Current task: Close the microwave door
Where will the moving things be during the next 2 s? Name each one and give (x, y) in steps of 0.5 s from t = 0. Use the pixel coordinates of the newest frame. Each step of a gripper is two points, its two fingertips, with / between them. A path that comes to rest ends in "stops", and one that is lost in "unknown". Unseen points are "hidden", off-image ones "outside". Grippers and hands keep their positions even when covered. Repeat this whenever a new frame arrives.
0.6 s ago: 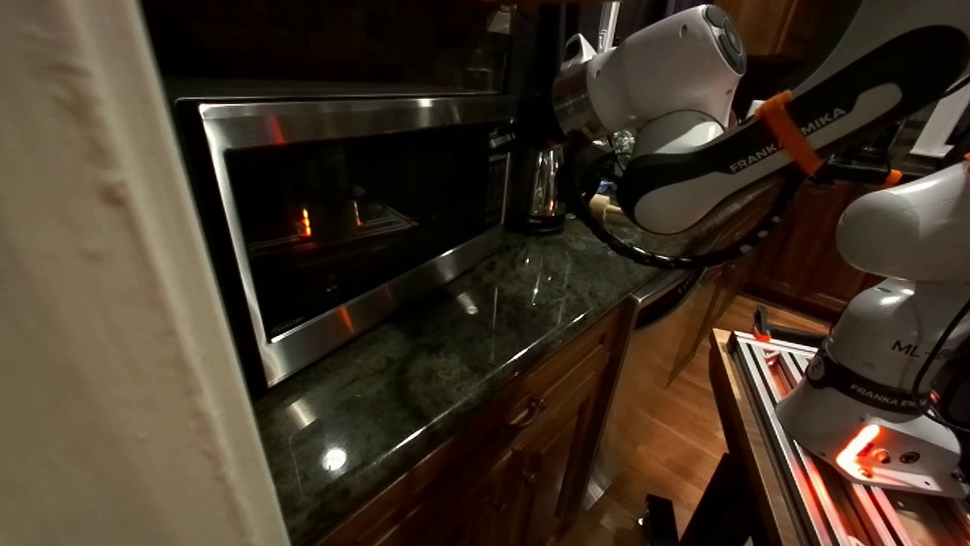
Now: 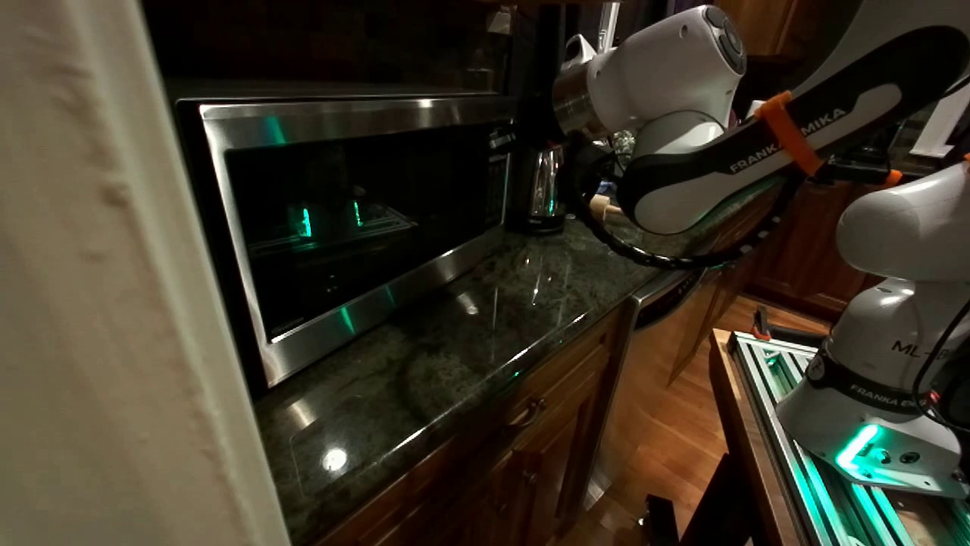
robot gripper: (503, 143)/(509, 140) (500, 146)/(506, 143) (502, 156)/(509, 154) (508, 169)/(516, 169) (513, 182)/(522, 185)

